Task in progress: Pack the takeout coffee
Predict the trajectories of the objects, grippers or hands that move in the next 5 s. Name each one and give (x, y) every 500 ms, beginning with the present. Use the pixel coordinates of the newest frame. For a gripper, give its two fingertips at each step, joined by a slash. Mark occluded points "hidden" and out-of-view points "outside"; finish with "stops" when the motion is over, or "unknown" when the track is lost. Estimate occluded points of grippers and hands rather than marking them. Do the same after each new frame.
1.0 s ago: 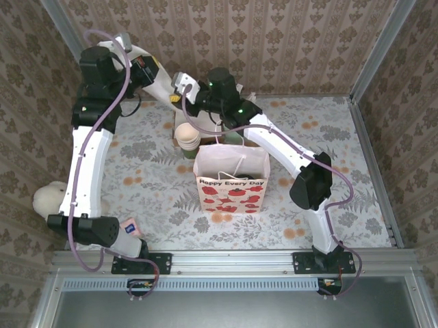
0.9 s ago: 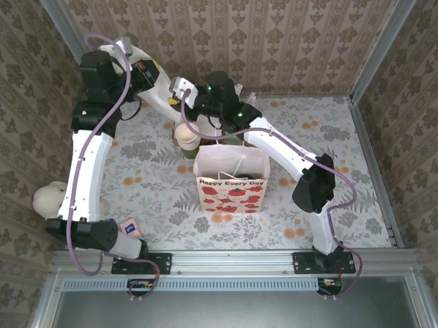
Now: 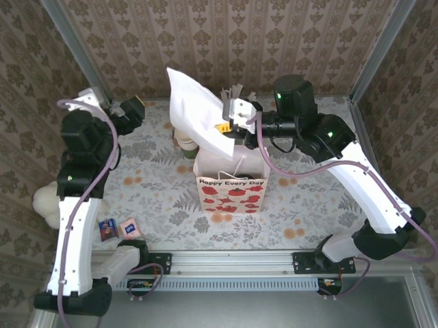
white paper napkin: (199, 113) (210, 134) (219, 155) (222, 165) (225, 169) (227, 170) (228, 171) (230, 171) (233, 171) (236, 170) (241, 161)
paper bag with red fruit print: (231, 178) (231, 178) (231, 178) (231, 178) (231, 179) (231, 179) (231, 179) (232, 178) (235, 177) (237, 176) (242, 166)
robot's left gripper: (109, 110)/(135, 99) (137, 124)/(160, 116) (148, 133)/(170, 126) (155, 138)/(177, 131) (160, 139)/(181, 137) (162, 139)/(183, 137) (163, 137)/(184, 135) (155, 148)/(177, 142) (165, 173)/(187, 164) (181, 174)/(203, 165) (188, 162)/(209, 154)
robot's right gripper: (218, 126)/(218, 126) (243, 141)/(243, 141) (248, 152)/(248, 152) (245, 157)/(245, 157) (244, 163)/(244, 163) (246, 174)/(249, 169) (245, 167)/(245, 167) (248, 164)/(263, 150) (258, 161)/(285, 162) (261, 159)/(268, 160) (269, 142)/(273, 143)

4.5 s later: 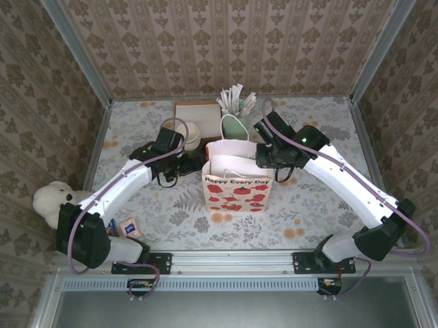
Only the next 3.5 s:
white paper napkin: (236, 170) (241, 161) (246, 152) (248, 151) (249, 149) stops
paper bag with red fruit print: (237, 176) (242, 166) (246, 157) stops
robot's left gripper: (182, 174)/(203, 165) (188, 162)/(210, 154) (191, 156)/(212, 147) (187, 153)/(209, 144) (163, 142)/(187, 134) (107, 175)/(131, 162) (113, 179)/(136, 171) (132, 161)/(155, 160)
robot's right gripper: (262, 159)/(268, 159) (269, 142)/(274, 142) (269, 138)/(277, 139) (271, 134)/(288, 135) (298, 128)/(329, 133) (327, 152)/(353, 164) (312, 157)/(336, 165) (304, 151)/(328, 157)

